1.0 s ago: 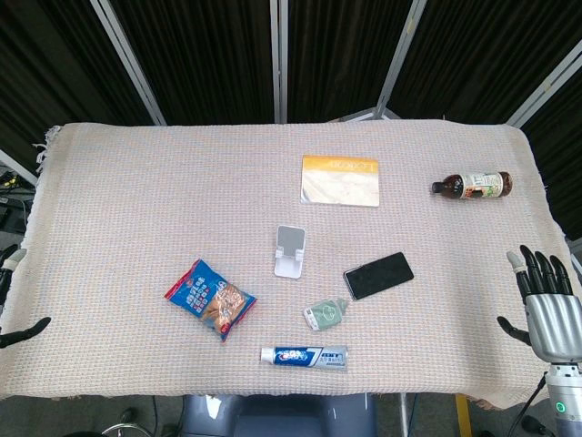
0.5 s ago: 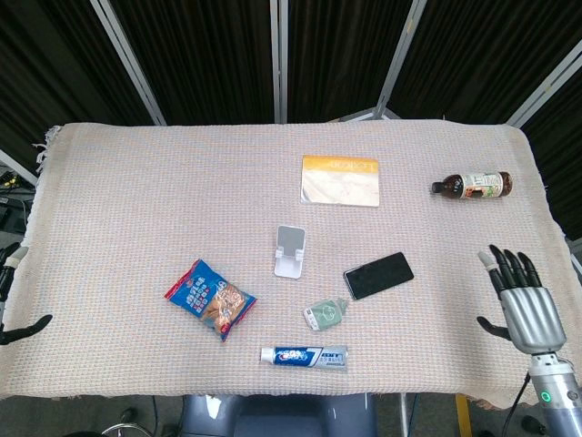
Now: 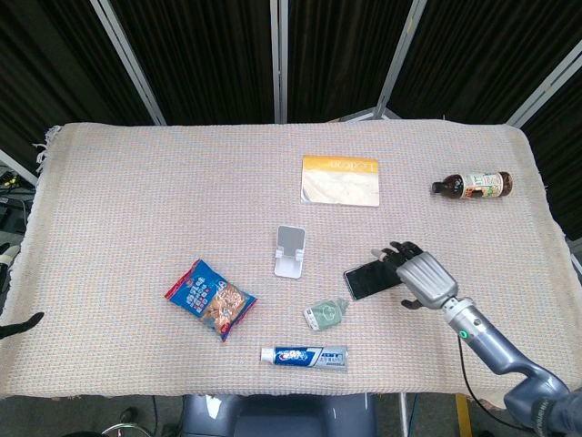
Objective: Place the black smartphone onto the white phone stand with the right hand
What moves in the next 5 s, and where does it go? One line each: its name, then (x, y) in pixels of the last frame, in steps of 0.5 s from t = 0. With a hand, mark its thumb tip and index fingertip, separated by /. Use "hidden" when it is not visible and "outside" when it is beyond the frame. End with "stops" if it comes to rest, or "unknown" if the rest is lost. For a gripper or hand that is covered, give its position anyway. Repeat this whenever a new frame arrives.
black smartphone: (378, 276) (378, 276) (378, 276) (377, 269) (362, 239) (311, 223) (295, 229) stops
left robot hand: (43, 314)/(18, 248) (38, 315)/(14, 250) (39, 315)/(15, 250) (41, 315)/(17, 250) (37, 315)/(12, 249) (30, 314)/(3, 251) stops
right robot hand: (403, 302)/(374, 252) (389, 293)/(357, 259) (384, 293)/(354, 265) (383, 286)/(356, 261) (363, 258)/(336, 241) (326, 229)/(290, 227) (312, 231)/(278, 232) (313, 230)/(278, 231) (312, 235)/(278, 235) (311, 235)/(269, 237) (334, 237)/(299, 229)

